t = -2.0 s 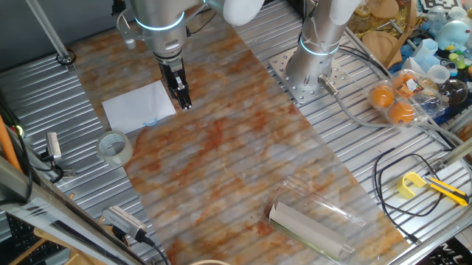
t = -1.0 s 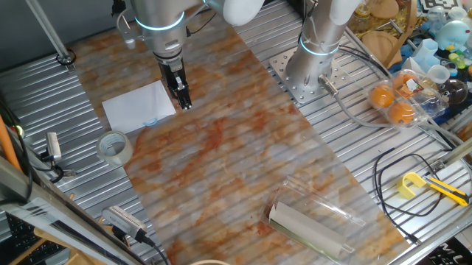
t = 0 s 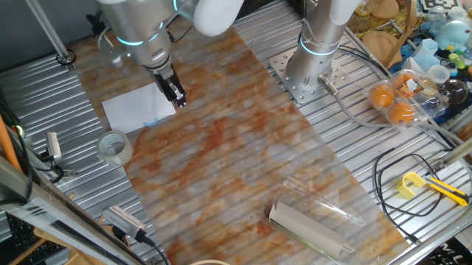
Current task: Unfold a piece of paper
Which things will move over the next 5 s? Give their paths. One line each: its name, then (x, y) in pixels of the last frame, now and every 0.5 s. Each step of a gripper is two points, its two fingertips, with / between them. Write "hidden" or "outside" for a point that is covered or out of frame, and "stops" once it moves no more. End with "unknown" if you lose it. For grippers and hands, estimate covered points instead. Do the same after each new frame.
gripper: (182, 107)/(172, 95) (172, 107)/(172, 106) (167, 113)/(167, 113) (160, 122)/(160, 122) (158, 127)/(158, 127) (157, 129)/(157, 129) (156, 128)/(156, 128) (154, 123)/(154, 123) (153, 123)/(153, 123) (153, 123)/(153, 123) (155, 127)/(155, 127)

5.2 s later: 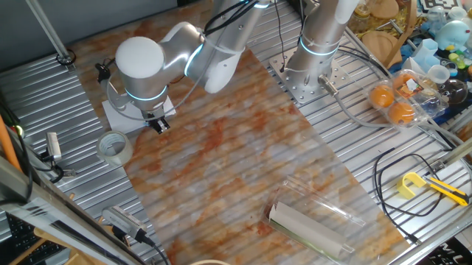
gripper: (155, 126)/(155, 126) (156, 125)/(156, 125) (155, 127)/(155, 127) (155, 124)/(155, 124) (154, 122)/(154, 122) (153, 121)/(153, 121) (152, 115)/(152, 115) (152, 109)/(152, 109) (151, 103)/(151, 103) (150, 94)/(150, 94) (148, 89)/(148, 89)

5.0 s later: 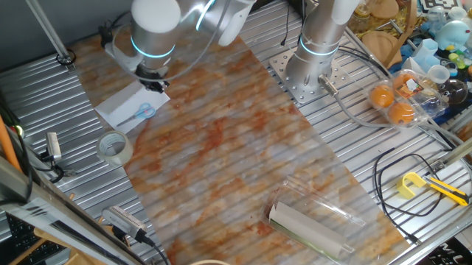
white sheet of paper: (132, 105) (132, 104) (132, 104) (132, 104) (132, 104) (132, 104) (132, 105) (130, 102) (128, 100) (125, 95) (121, 90)
gripper: (148, 87)/(148, 87) (144, 84)/(144, 84) (142, 81)/(142, 81) (142, 82)/(142, 82) (142, 82)/(142, 82) (143, 83)/(143, 83) (143, 88)/(143, 88) (134, 82)/(134, 82) (131, 78)/(131, 78) (128, 67)/(128, 67) (122, 51)/(122, 51)

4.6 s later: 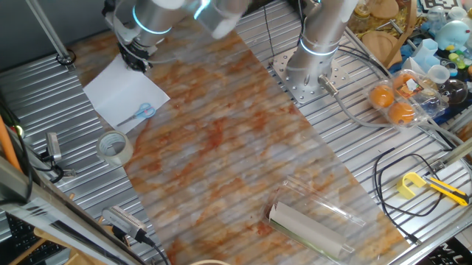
gripper: (127, 66)/(127, 66) (122, 50)/(122, 50) (134, 71)/(134, 71) (120, 92)/(120, 92) (147, 78)/(147, 78) (128, 78)/(128, 78) (125, 77)/(125, 77) (124, 68)/(124, 68) (125, 73)/(125, 73) (128, 86)/(128, 86) (133, 85)/(133, 85)

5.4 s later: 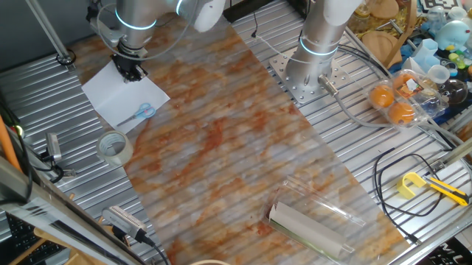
gripper: (128, 83)/(128, 83) (123, 77)/(123, 77) (128, 81)/(128, 81) (127, 84)/(127, 84) (127, 85)/(127, 85) (127, 84)/(127, 84) (127, 84)/(127, 84) (128, 84)/(128, 84) (125, 84)/(125, 84) (116, 82)/(116, 82) (110, 80)/(110, 80)

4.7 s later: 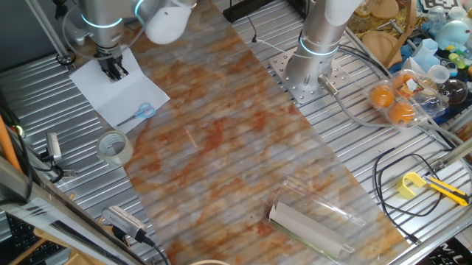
gripper: (114, 81)/(114, 81) (110, 79)/(110, 79) (109, 79)/(109, 79) (108, 80)/(108, 80) (108, 81)/(108, 81) (109, 82)/(109, 82) (109, 80)/(109, 80) (111, 74)/(111, 74) (116, 70)/(116, 70) (116, 65)/(116, 65) (118, 62)/(118, 62)

